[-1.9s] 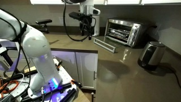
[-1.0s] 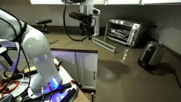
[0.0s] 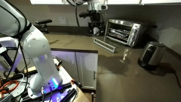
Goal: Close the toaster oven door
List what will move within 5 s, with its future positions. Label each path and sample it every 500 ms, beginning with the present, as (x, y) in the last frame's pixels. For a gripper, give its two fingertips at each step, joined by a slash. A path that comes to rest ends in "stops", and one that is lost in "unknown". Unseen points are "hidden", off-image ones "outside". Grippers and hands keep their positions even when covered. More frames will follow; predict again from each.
gripper: (101, 36)/(93, 35) (113, 35)/(104, 34) (111, 34)/(103, 33) (109, 34)/(101, 33) (107, 36)/(99, 35) (101, 41)/(95, 39) (102, 43)/(96, 40) (103, 45)/(97, 42) (104, 45)/(99, 42) (105, 46)/(100, 43) (107, 45)/(101, 43)

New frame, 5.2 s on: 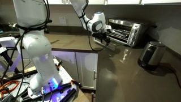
gripper: (108, 45)/(102, 43) (110, 43)/(104, 41) (111, 40)/(105, 39) (114, 35)/(107, 35) (114, 33)/(108, 33) (107, 37)/(101, 35) (100, 40)/(95, 36) (100, 42)/(95, 38) (100, 43)/(94, 39) (101, 45)/(96, 42) (105, 45)/(100, 42)

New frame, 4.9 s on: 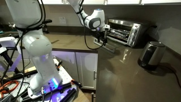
toaster oven glass door: (109, 44) (109, 44) (109, 44) (109, 44) (109, 44) (109, 43) (110, 42) (110, 41) (110, 40) (111, 39) (111, 38)
gripper: (104, 45)/(99, 42) (106, 46)/(101, 42) (106, 47)/(101, 44) (107, 47)/(102, 44) (107, 46)/(102, 44) (108, 45)/(102, 43) (108, 43)/(103, 42) (110, 40)/(105, 39) (112, 40)/(107, 39) (113, 39)/(108, 38) (115, 35)/(109, 34)

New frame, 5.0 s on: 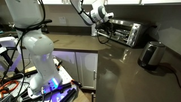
toaster oven glass door: (111, 38) (112, 37) (111, 39) (110, 42) (109, 44) (109, 44) (109, 44) (109, 44) (109, 44) (109, 43) (110, 41)
gripper: (115, 35)/(109, 34) (117, 30)/(111, 31) (117, 27)/(111, 28) (116, 27)/(110, 28) (108, 35)/(103, 33) (100, 41)/(95, 38) (101, 42)/(96, 38) (102, 45)/(97, 41) (105, 46)/(100, 43) (106, 46)/(101, 43) (108, 41)/(102, 40)

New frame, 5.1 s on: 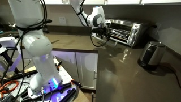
toaster oven glass door: (110, 41) (111, 39) (111, 38) (111, 38) (112, 37) (112, 36) (113, 36) (114, 35) stops
gripper: (108, 40)/(103, 39) (111, 37)/(105, 35) (112, 37)/(106, 36) (114, 35)/(108, 34) (116, 33)/(109, 32) (116, 32)/(110, 31) (118, 31)/(111, 30) (120, 30)/(113, 29) (121, 28)/(114, 28) (120, 24)/(112, 25) (119, 23)/(112, 24)

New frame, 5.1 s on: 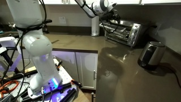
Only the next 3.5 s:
toaster oven glass door: (114, 35) (114, 35) (114, 35) (114, 35) (114, 35) (115, 34) (117, 33) (118, 33)
gripper: (119, 23)/(112, 24) (117, 24)/(110, 25) (110, 28)/(104, 27) (110, 32)/(103, 30) (113, 35)/(107, 32) (117, 34)/(110, 31) (119, 31)/(112, 30) (123, 27)/(115, 27)

